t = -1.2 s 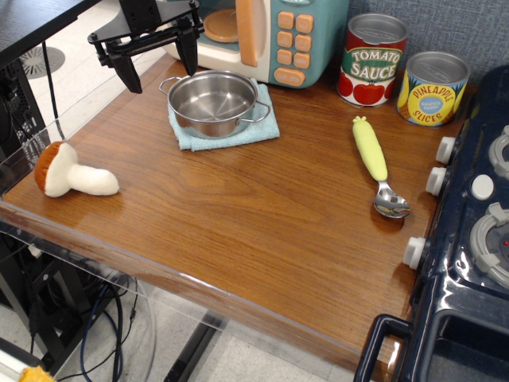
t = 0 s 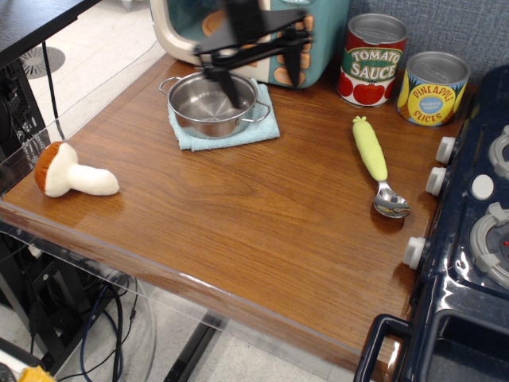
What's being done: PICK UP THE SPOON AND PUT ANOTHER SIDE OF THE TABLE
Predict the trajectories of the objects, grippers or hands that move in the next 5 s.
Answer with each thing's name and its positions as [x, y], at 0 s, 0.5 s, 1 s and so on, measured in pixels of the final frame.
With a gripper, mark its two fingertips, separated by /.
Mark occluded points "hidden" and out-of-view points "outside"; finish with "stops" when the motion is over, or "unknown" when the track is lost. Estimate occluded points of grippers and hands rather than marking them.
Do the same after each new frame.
spoon with yellow-green handle: [379, 168] [379, 168] [379, 168] [382, 168] [380, 167] [341, 168] [278, 171] [215, 175] [175, 190] [171, 211] [166, 223]
black robot gripper: [238, 107]/[296, 86] [286, 129]/[343, 111] [335, 151]/[389, 136] [359, 163]/[395, 155] [359, 165]/[387, 158] [317, 168]/[344, 159] [249, 172]/[275, 159] [181, 177]/[206, 159] [141, 193]/[163, 172] [139, 213]/[160, 193] [132, 230]/[159, 204]

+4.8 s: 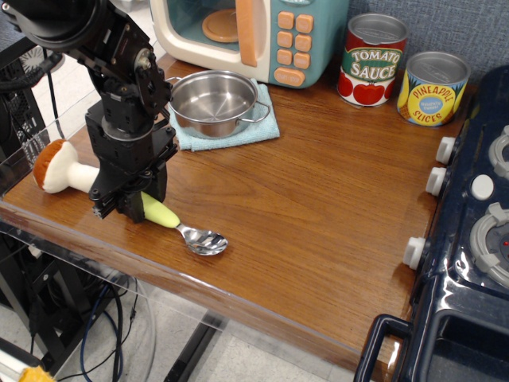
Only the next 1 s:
plush toy mushroom: [72, 169] [63, 179] [57, 189]
black robot gripper: [138, 221]/[158, 201] [127, 233]/[162, 200] [134, 195]/[176, 156]

